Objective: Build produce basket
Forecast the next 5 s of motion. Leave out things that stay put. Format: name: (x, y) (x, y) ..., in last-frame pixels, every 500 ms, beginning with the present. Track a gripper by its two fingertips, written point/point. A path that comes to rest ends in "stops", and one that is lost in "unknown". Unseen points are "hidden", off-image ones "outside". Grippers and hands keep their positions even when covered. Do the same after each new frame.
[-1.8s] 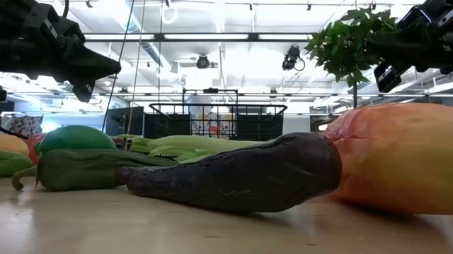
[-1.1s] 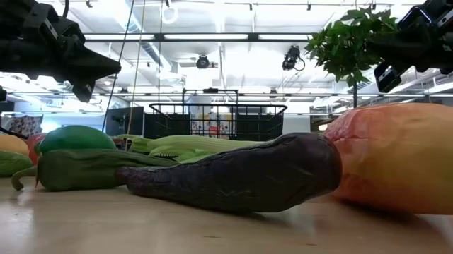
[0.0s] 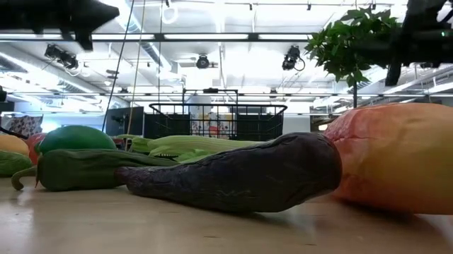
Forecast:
red tomato: (45, 150) (45, 150) (45, 150) (45, 150) (45, 150) (45, 150) (45, 150) (39, 150) (29, 150) stops
robot's left gripper: (122, 11)/(121, 9) outside outside outside (85, 58)/(101, 50) (87, 117)/(114, 114) (83, 143)/(112, 147) (86, 154)/(106, 159) (79, 131)/(85, 132) (162, 61)/(168, 57) (179, 81)/(194, 71)
robot's right gripper: (350, 45)/(349, 46) outside outside outside outside outside outside/(265, 5) outside/(265, 8) outside/(266, 9) outside/(270, 2) outside/(273, 1)

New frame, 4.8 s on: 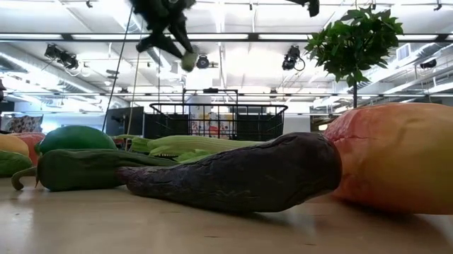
red tomato: (27, 150) (27, 150) (27, 150) (27, 150) (27, 150) (27, 150) (27, 150) (25, 150) (18, 149) (11, 149) (8, 148)
robot's left gripper: (184, 62)/(192, 55) (152, 76)/(169, 65) (74, 81)/(94, 80) (20, 102)/(27, 100) (22, 115)/(26, 116) (17, 114)/(39, 120) (27, 119)/(65, 127) (4, 118)/(47, 132) outside/(38, 148) outside/(17, 144) outside/(3, 151)
robot's right gripper: outside outside/(274, 7) outside/(269, 13) outside/(269, 19) (265, 5)/(272, 25) (265, 3)/(273, 24) (267, 6)/(273, 27) (269, 7)/(273, 28) (276, 2)/(278, 25) (283, 6)/(285, 27) (284, 6)/(286, 28)

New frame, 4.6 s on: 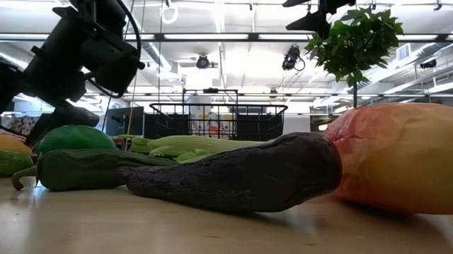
red tomato: (10, 149) (8, 148) (14, 149) (16, 149) (14, 149) (14, 149) (14, 149) (14, 149) (14, 149) (35, 148) (62, 146)
robot's left gripper: outside/(14, 147) outside/(12, 149) (49, 116)/(67, 123) (56, 80)/(74, 87) outside/(19, 113) outside (15, 114)/outside (2, 92)/outside (21, 110)/outside (21, 133)/(3, 134) (9, 144)/(8, 147)
robot's right gripper: (283, 6)/(285, 28) (283, 7)/(286, 28) (283, 15)/(287, 33) (282, 18)/(289, 36) (283, 11)/(288, 34) (285, 8)/(290, 36) (283, 5)/(291, 35) (282, 2)/(294, 33) outside/(296, 30) stops

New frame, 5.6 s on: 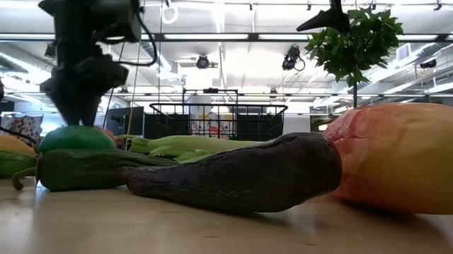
red tomato: (94, 144) (133, 144) (110, 148) (114, 149) (114, 149) (114, 135) (149, 79) (201, 45) (204, 87) (208, 124) (213, 138)
robot's left gripper: (77, 130)/(90, 127) (123, 88)/(130, 82) (91, 120)/(109, 117) (107, 129)/(134, 124) (108, 150)/(132, 148) (103, 151)/(121, 150) (128, 87)/(149, 78) (192, 45)/(210, 26) (188, 50)/(206, 33) (194, 75)/(212, 56) (194, 46)/(207, 14)
robot's right gripper: outside/(296, 30) outside/(296, 29) outside/(296, 29) outside/(295, 29) outside/(296, 29) outside/(296, 29) outside/(295, 29) outside/(293, 29) outside/(293, 29) (282, 1)/(295, 31) (272, 14)/(286, 50)

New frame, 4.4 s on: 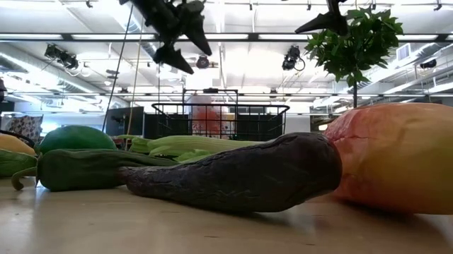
red tomato: (207, 121) (212, 135) (217, 150) stops
orange carrot with leaves: hidden hidden hidden hidden hidden hidden (296, 112) (265, 85) (241, 65) hidden hidden
robot's left gripper: (194, 74)/(211, 55) (197, 57)/(211, 27) (164, 18)/outside (133, 38)/(160, 9) (129, 47)/(161, 19) (129, 46)/(158, 17) (133, 46)/(156, 15) (136, 47)/(158, 18) (136, 46)/(157, 16) (128, 50)/(143, 24) (130, 48)/(140, 21)
robot's right gripper: (282, 2)/(294, 32) (274, 6)/(287, 41) (284, 44)/(288, 75) (338, 117)/(317, 128) (324, 159)/(312, 158) (316, 160)/(311, 161) (314, 128)/(311, 133) (232, 37)/(234, 41) (232, 62)/(237, 67) (233, 49)/(241, 64) (238, 46)/(238, 65)

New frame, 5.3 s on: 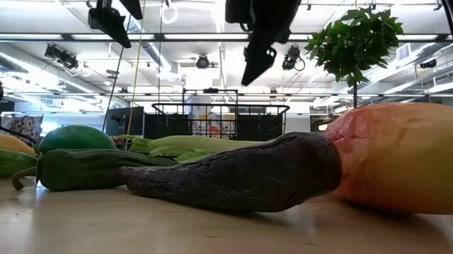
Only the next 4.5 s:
pale green celery: (211, 152) (211, 152) (211, 152) (211, 153) (210, 155) (215, 152) (228, 97) (241, 41) (239, 62) (236, 84)
robot's left gripper: (130, 48)/(141, 20) (132, 46)/(149, 17) (131, 46)/(155, 16) (147, 36)/outside (143, 31)/outside (142, 33)/outside (139, 29)/outside outside outside (159, 1)/outside
robot's right gripper: (250, 63)/(245, 86) (254, 115)/(241, 117) (252, 134)/(237, 132) (258, 155)/(245, 148) (253, 177)/(241, 170) (259, 166)/(256, 168) (247, 90)/(248, 96) (232, 42)/(234, 46) (229, 72)/(232, 74) (228, 85)/(232, 88)

